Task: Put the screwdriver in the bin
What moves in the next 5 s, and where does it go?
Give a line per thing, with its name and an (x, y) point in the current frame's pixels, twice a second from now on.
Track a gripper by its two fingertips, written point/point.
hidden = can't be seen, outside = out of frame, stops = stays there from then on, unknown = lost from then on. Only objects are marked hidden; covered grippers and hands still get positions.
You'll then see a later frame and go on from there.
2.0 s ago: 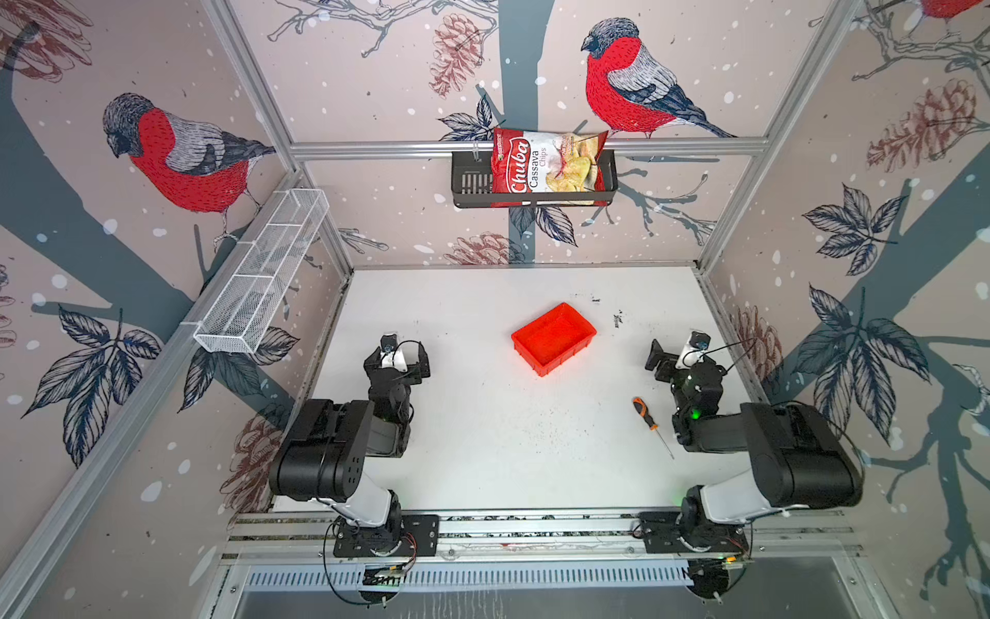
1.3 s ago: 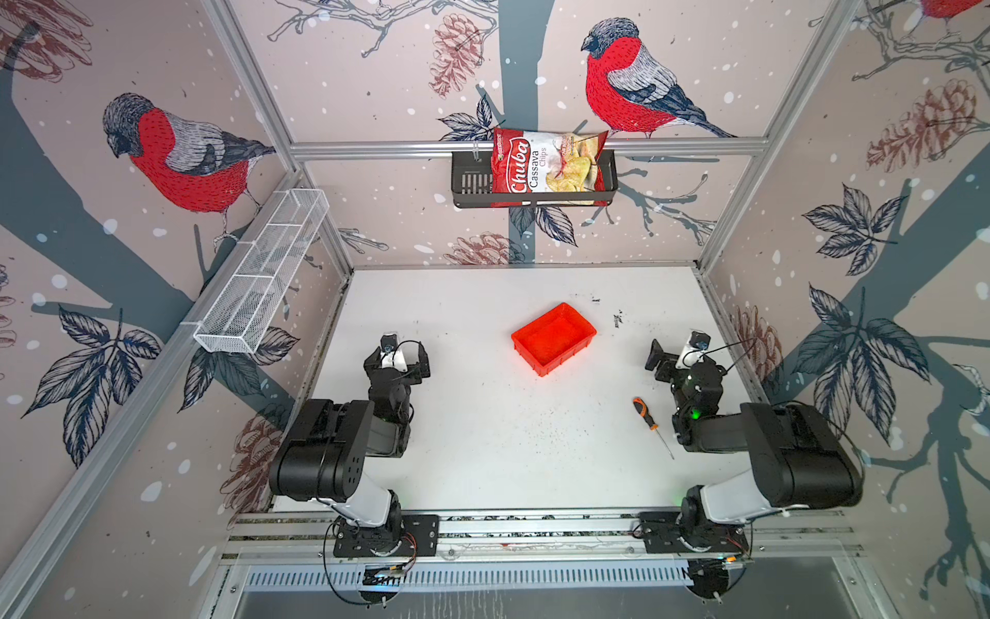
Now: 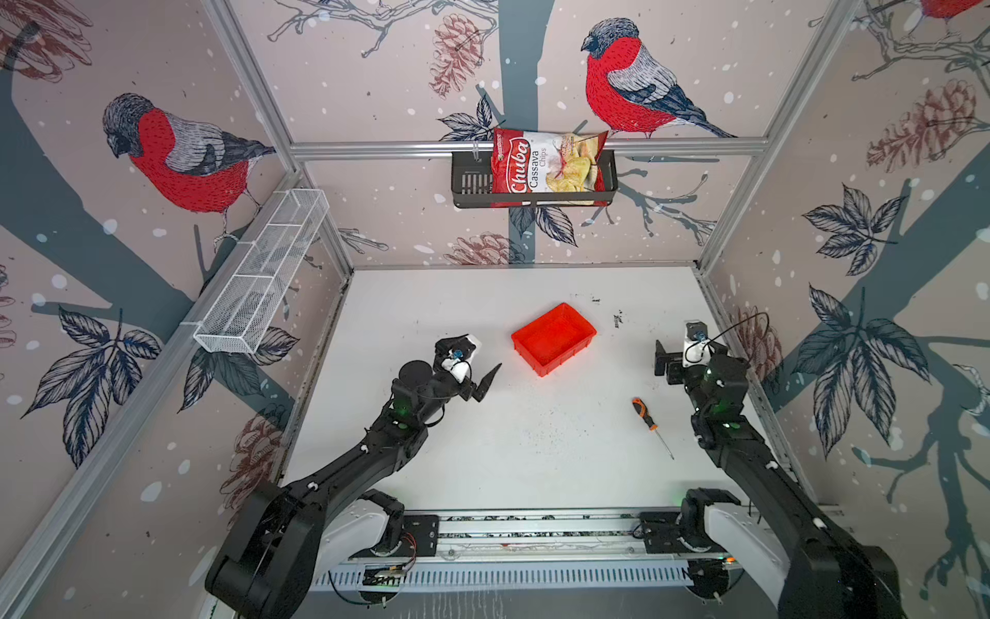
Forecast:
orange and black screwdriver: (653, 426) (653, 426) (653, 426) (653, 426) (653, 426) (651, 422) (646, 394) (627, 360) (603, 344) (589, 340) (577, 339)
left gripper: (469, 339)/(501, 364) (514, 369)/(537, 408) (520, 376)/(540, 418) (521, 378)/(540, 419) (518, 382)/(537, 424) (518, 382)/(537, 424) (516, 371)/(539, 410) (521, 349)/(549, 382) (543, 333)/(571, 354) (565, 330)/(586, 348) (577, 333)/(585, 342)
right gripper: (657, 340)/(690, 342) (636, 376)/(663, 369) (625, 404)/(651, 395) (625, 404)/(650, 398) (626, 407)/(647, 401) (631, 404)/(643, 398) (629, 374)/(641, 369) (617, 337)/(628, 334) (600, 322)/(611, 317) (588, 319)/(597, 314) (577, 319)/(586, 314)

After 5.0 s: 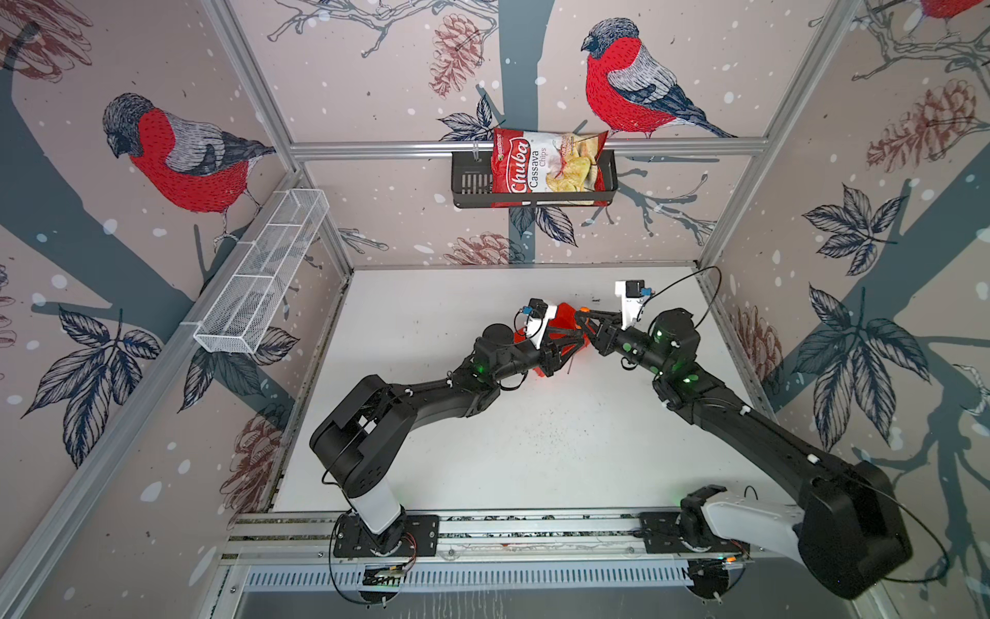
orange and black screwdriver: (577, 339) (572, 339) (562, 337) (550, 326) (552, 326) hidden hidden hidden (566, 353) stops
left gripper: (577, 333)/(585, 342) (579, 334)/(582, 340) (568, 331)/(573, 339) (556, 317)/(562, 323) (558, 316)/(564, 322) (561, 332)/(567, 337) (563, 340)/(569, 345) (560, 338)/(569, 345) (558, 323)/(574, 331) (547, 321)/(570, 336) (507, 331)/(536, 346)
right gripper: (577, 319)/(586, 314) (574, 320)/(585, 316) (571, 325)/(592, 313) (578, 345)/(607, 328) (579, 358)/(611, 340) (584, 360)/(618, 344) (586, 362)/(622, 346) (588, 363)/(623, 348) (591, 359)/(626, 345) (598, 345)/(635, 337) (611, 338)/(647, 334)

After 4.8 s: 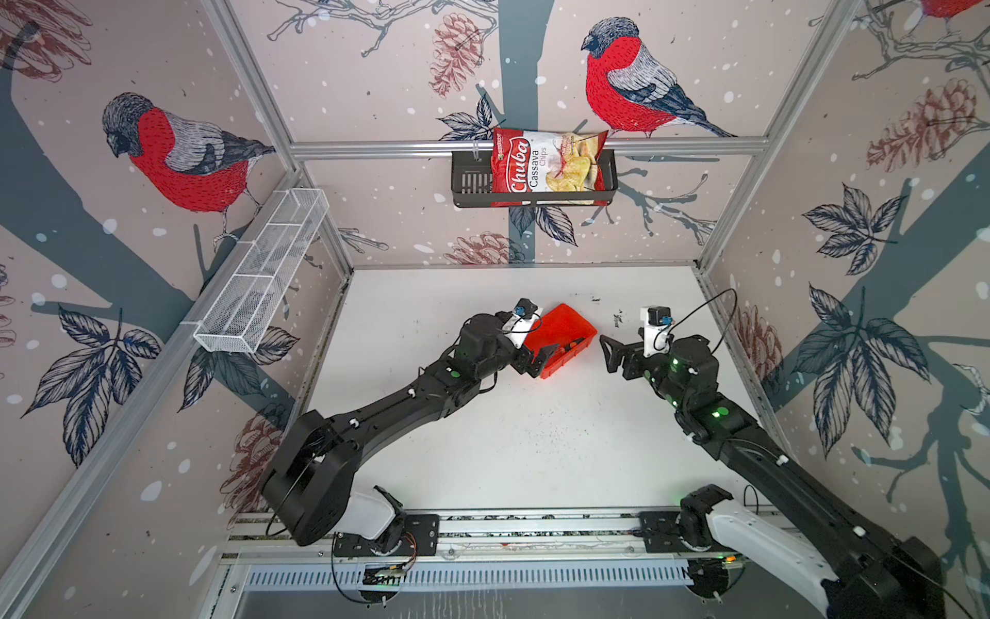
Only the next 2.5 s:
left gripper: (534, 328)/(558, 347) (454, 338)/(490, 346) (400, 346)/(442, 347) (385, 348)/(427, 348) stops
right gripper: (600, 336)/(637, 331) (631, 342)/(667, 340) (650, 344)/(686, 345) stops

